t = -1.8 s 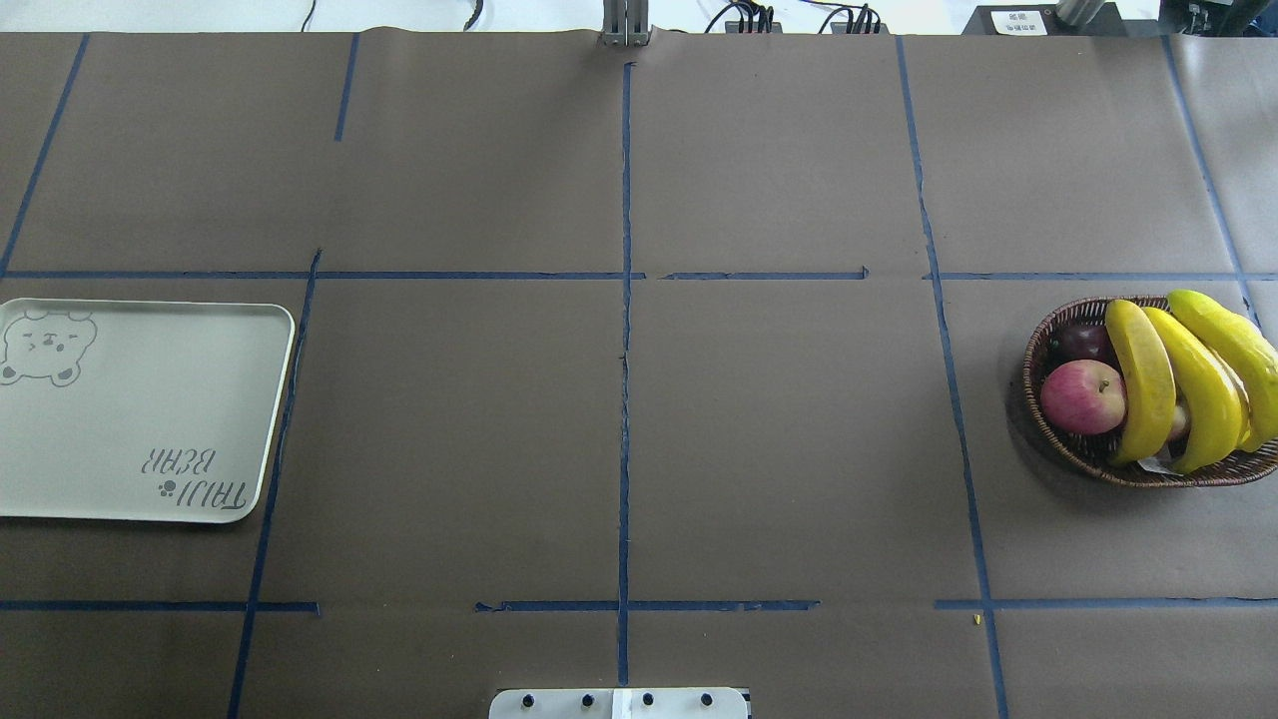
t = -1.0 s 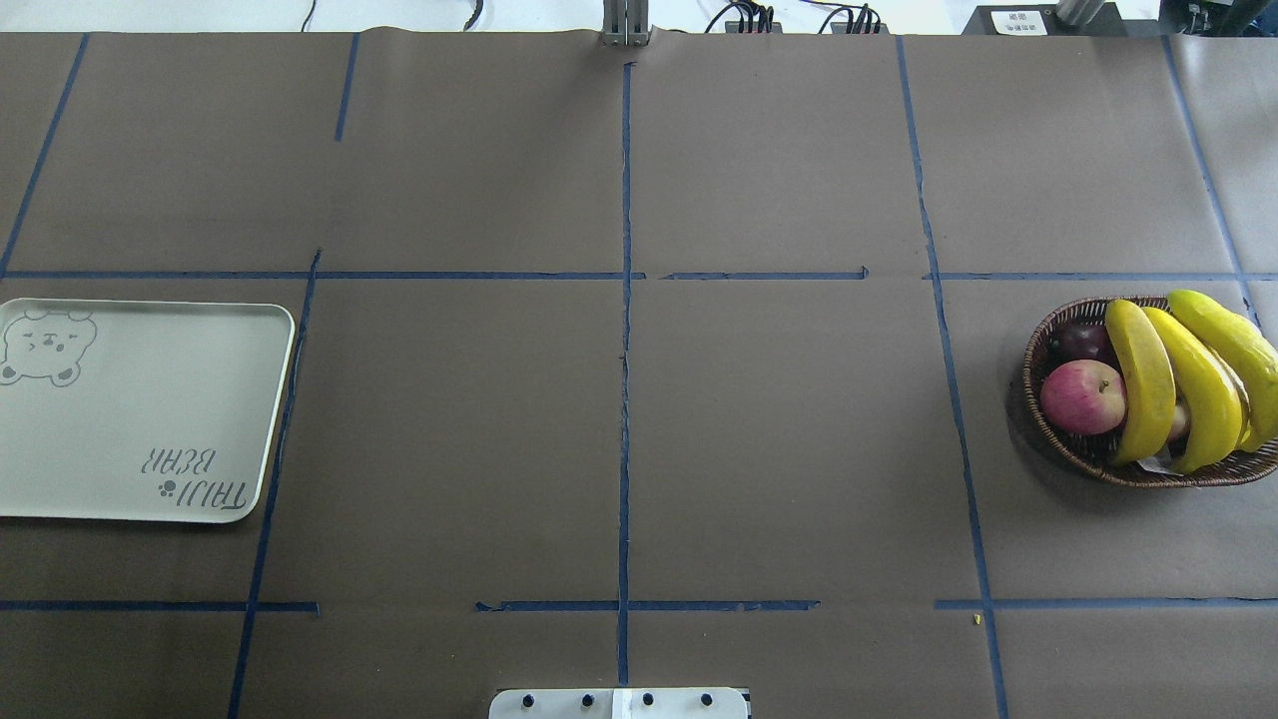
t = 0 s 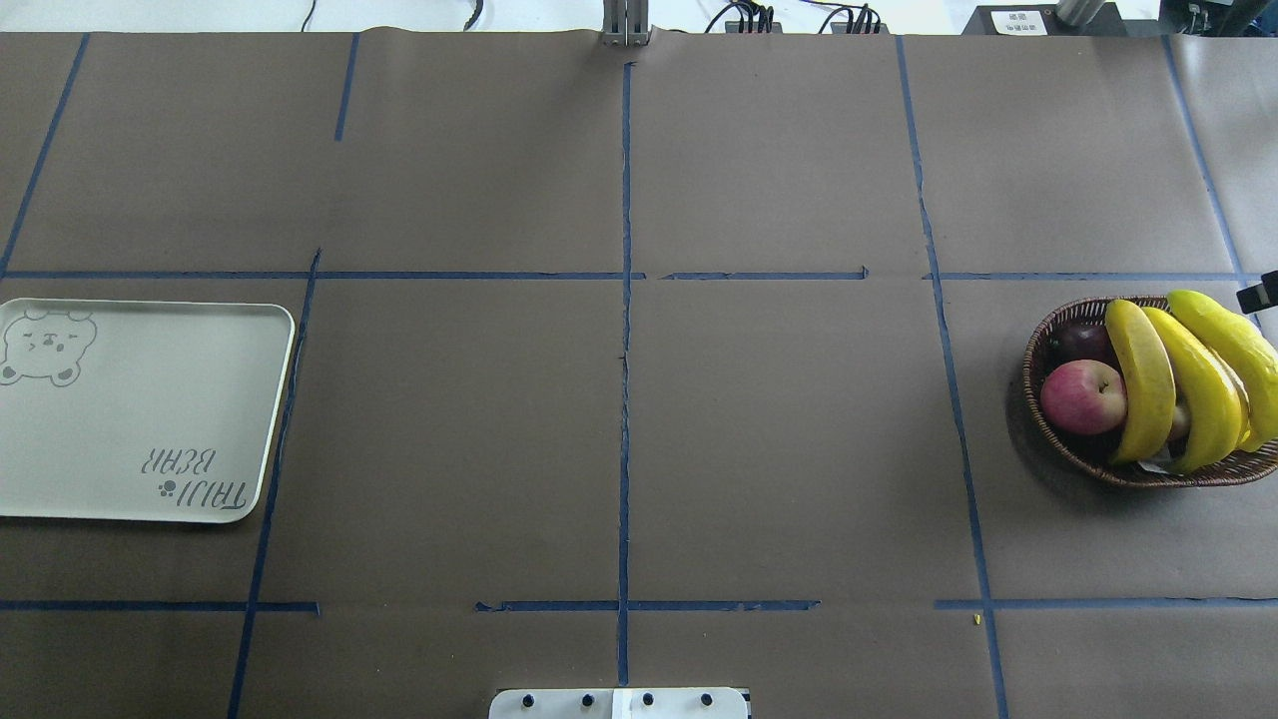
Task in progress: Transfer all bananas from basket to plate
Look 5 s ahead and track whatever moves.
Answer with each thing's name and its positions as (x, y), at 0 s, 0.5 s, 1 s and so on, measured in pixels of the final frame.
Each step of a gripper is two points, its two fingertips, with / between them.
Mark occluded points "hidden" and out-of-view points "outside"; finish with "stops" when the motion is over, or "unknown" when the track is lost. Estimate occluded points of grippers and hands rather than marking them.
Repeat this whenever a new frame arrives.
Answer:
yellow banana: (1146, 377) (1146, 377) (1146, 377) (1146, 377) (1146, 377) (1146, 377) (1145, 375) (1134, 366) (1088, 343) (972, 296) (845, 288)
robot's right gripper: (1237, 305)/outside (1152, 339)/(1237, 334) (1123, 388)/(1203, 384) (1117, 408)/(1186, 404) (1113, 421)/(1177, 416) (1117, 423)/(1176, 418) (1128, 423)/(1165, 420) (1114, 415)/(1148, 412) (1075, 396)/(1108, 392) (950, 343)/(980, 339) (820, 338)/(851, 338)

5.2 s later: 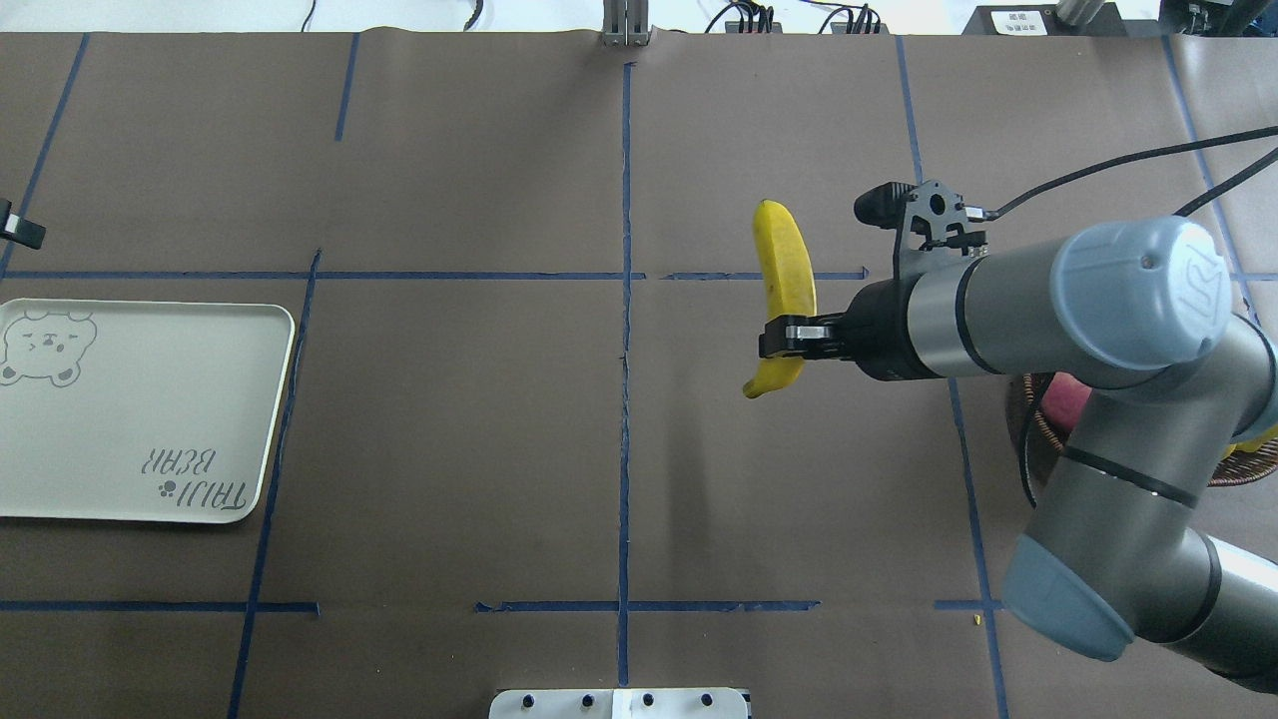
yellow banana: (787, 294) (675, 319) (586, 341) (548, 334) (527, 334) (519, 337) (519, 337) (517, 339) (500, 343) (460, 348) (347, 354)
robot's left gripper: outside/(46, 240) (124, 253)/(182, 238) (265, 241)/(322, 214) (376, 263)/(433, 228) (458, 289)/(517, 247) (503, 320)/(560, 280) (524, 325)/(565, 295) (538, 319)/(558, 304) (533, 321)/(553, 307) (496, 322)/(516, 308) (371, 322)/(390, 307)
robot's right gripper: (758, 347)/(790, 349) (641, 377)/(675, 379) (552, 403)/(584, 404) (506, 395)/(539, 398) (487, 391)/(520, 395) (482, 394)/(516, 397) (481, 395)/(515, 398) (481, 394)/(516, 398) (467, 388)/(545, 404) (499, 391)/(576, 407) (593, 384)/(666, 401)

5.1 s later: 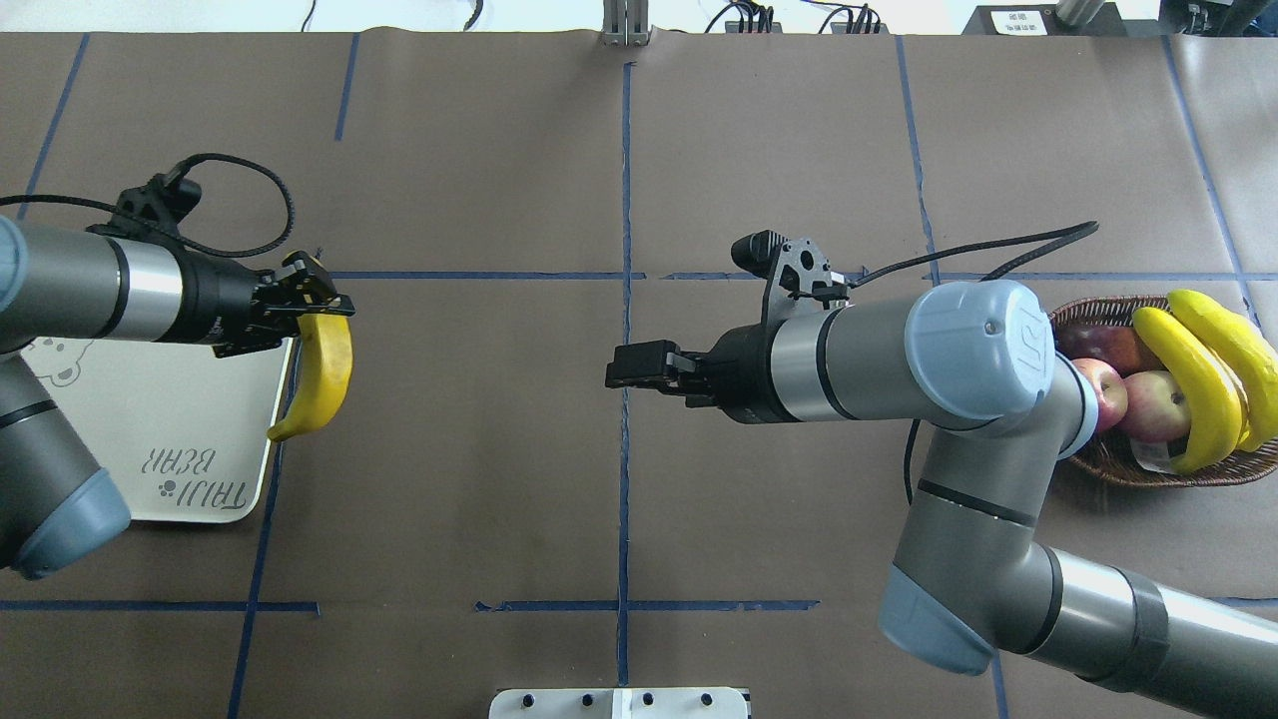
yellow banana: (322, 355) (176, 373) (63, 368) (40, 373) (18, 377) stops
robot's left gripper: (342, 324)/(360, 308) (194, 346)/(214, 330) (88, 341)/(111, 329) (25, 345)/(49, 335) (22, 358)/(49, 346) outside/(35, 336) outside/(31, 279) outside/(36, 271) stops
robot's right gripper: (609, 377)/(682, 395) (699, 368)/(776, 376) (843, 355)/(918, 352) (942, 346)/(1014, 335) (950, 348)/(1022, 336) (967, 345)/(1041, 333) (1081, 369)/(1155, 346) (1179, 416)/(1252, 386) (1196, 413)/(1271, 389) (1189, 412)/(1259, 393) (1180, 425)/(1245, 407)

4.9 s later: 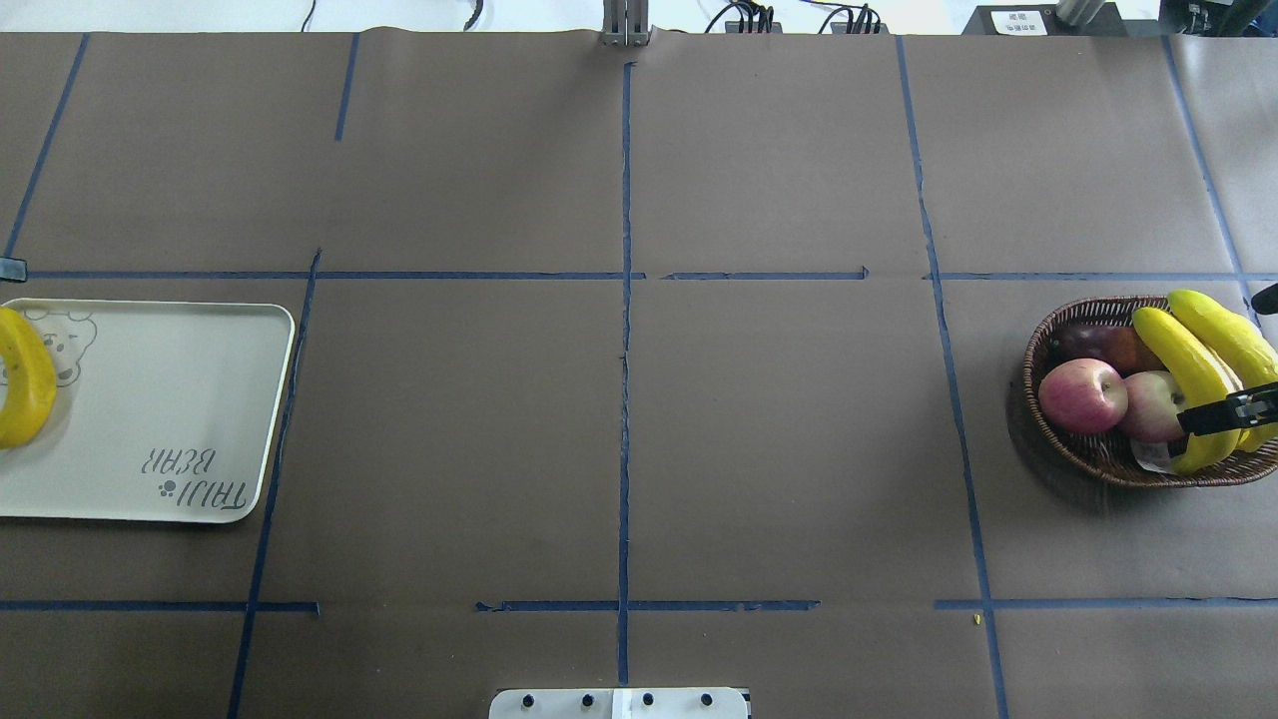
yellow banana: (1198, 385) (1198, 385) (1195, 384) (1191, 383) (1151, 362) (1091, 331) (964, 308) (811, 301) (701, 298) (635, 294) (589, 297)
robot's left gripper: outside/(35, 274) outside/(33, 276) outside/(31, 277) outside/(32, 278) outside/(32, 278) outside/(36, 275) (30, 272)/(77, 253) (192, 279)/(236, 258) (311, 264)/(357, 232) (442, 258)/(490, 213) (539, 288)/(590, 244)
robot's right gripper: (1181, 423)/(1247, 405) (1171, 430)/(1233, 412) (1171, 433)/(1230, 416) (1181, 428)/(1212, 419) (1170, 419)/(1200, 408) (1112, 389)/(1140, 379) (933, 352)/(961, 349) (788, 344)/(816, 342) (671, 342)/(702, 342) (606, 338)/(639, 342) (558, 340)/(592, 345)

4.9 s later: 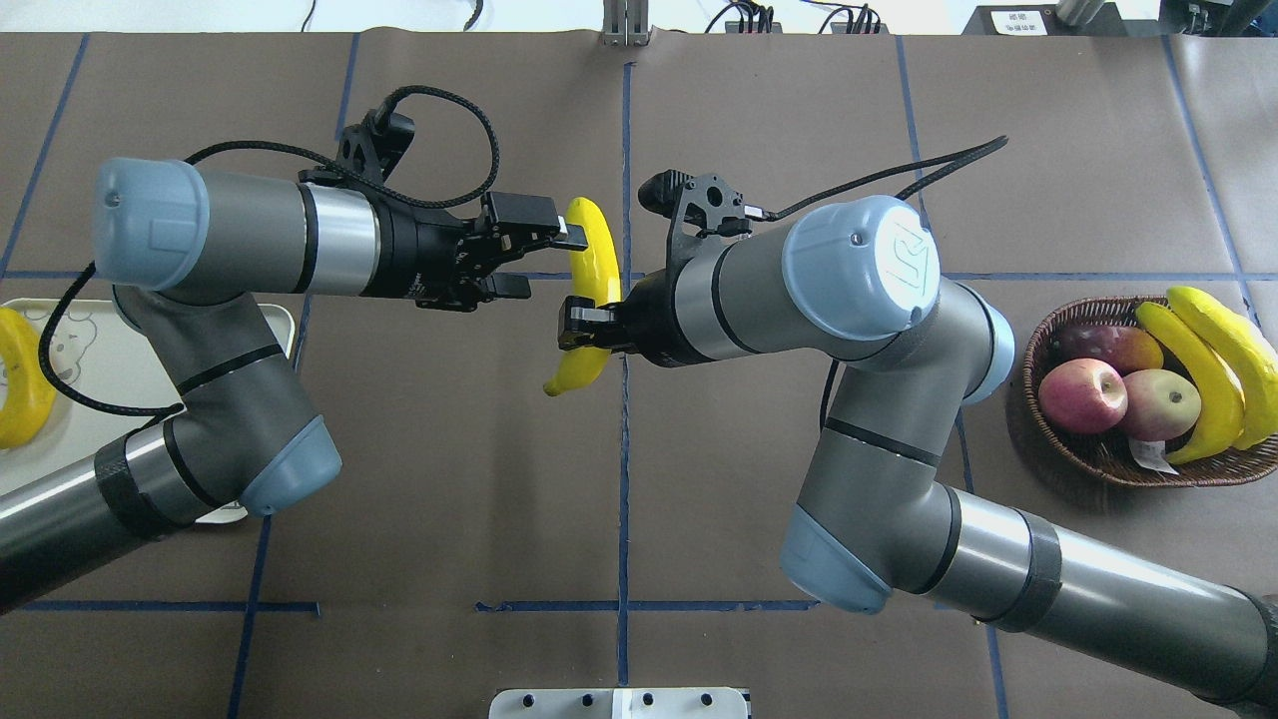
yellow banana: (591, 296) (568, 304) (561, 308) (557, 311) (549, 314) (486, 333) (342, 338) (171, 339) (80, 363) (64, 370) (82, 373)
robot's left gripper: (534, 287)/(586, 242) (560, 306)/(613, 263) (580, 308)/(618, 278) (584, 304)/(607, 287) (578, 305)/(601, 287) (518, 324)/(542, 306) (359, 322)/(382, 301) (189, 321)/(213, 301) (92, 345)/(117, 327) (82, 356)/(105, 339) (66, 359)/(112, 325)
robot's right gripper: (562, 339)/(596, 344) (542, 348)/(576, 352) (533, 353)/(568, 358) (531, 356)/(571, 361) (513, 350)/(597, 361) (573, 353)/(654, 365) (733, 310)/(805, 327) (883, 313)/(952, 316) (1023, 328)/(1090, 316) (1056, 337)/(1122, 321) (1058, 338)/(1124, 322)

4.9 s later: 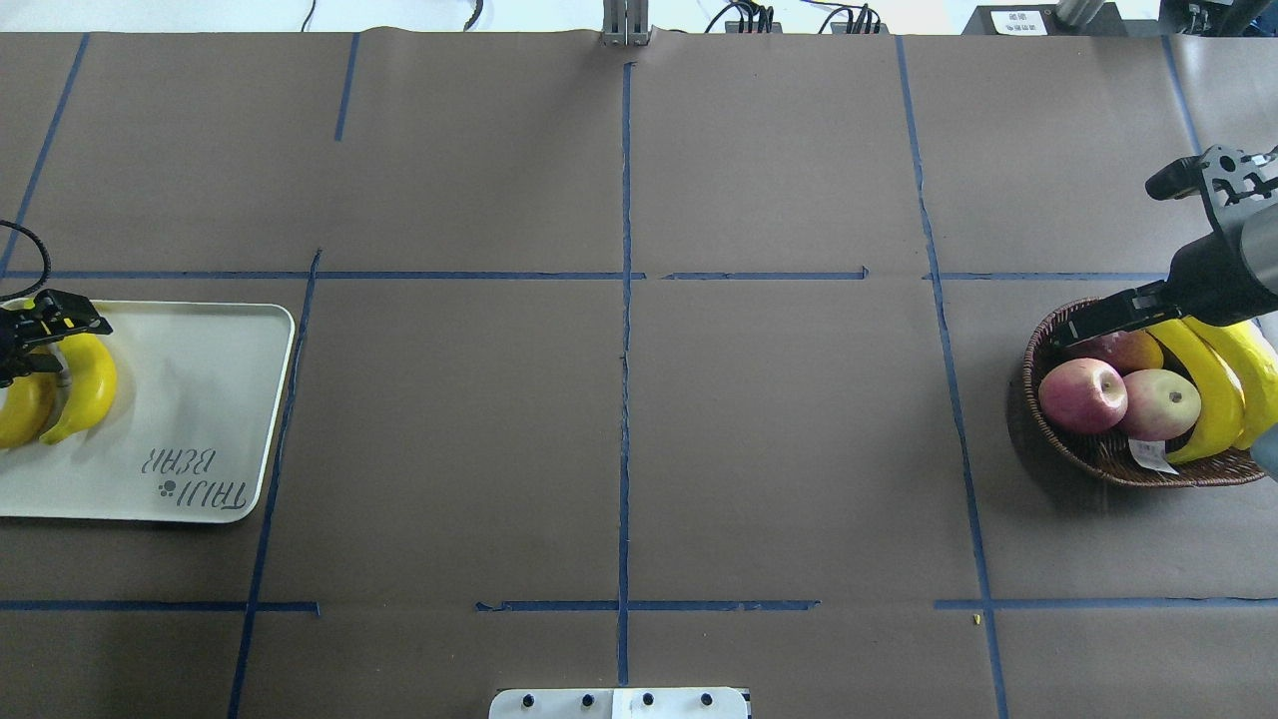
pale yellow banana: (1238, 357) (1238, 357) (1238, 357) (1238, 357) (1238, 357) (1238, 357) (1232, 357) (1225, 354) (1229, 339) (1214, 307) (1102, 286)
robot's left gripper: (70, 360)/(113, 328) (8, 320)/(65, 279) (47, 309)/(103, 275) (67, 317)/(123, 284) (70, 317)/(126, 284) (71, 317)/(127, 285) (70, 318)/(126, 285) (70, 318)/(126, 286) (77, 317)/(131, 285) (168, 310)/(216, 286) (279, 290)/(323, 254)
robot's right gripper: (1058, 338)/(1124, 322) (1081, 345)/(1147, 328) (1175, 378)/(1240, 349) (1256, 384)/outside (1249, 387)/outside (1231, 401)/outside (1215, 402)/(1264, 374) (1215, 392)/(1241, 377) (1217, 377)/(1242, 363) (1217, 353)/(1240, 342) (1101, 317)/(1123, 313)

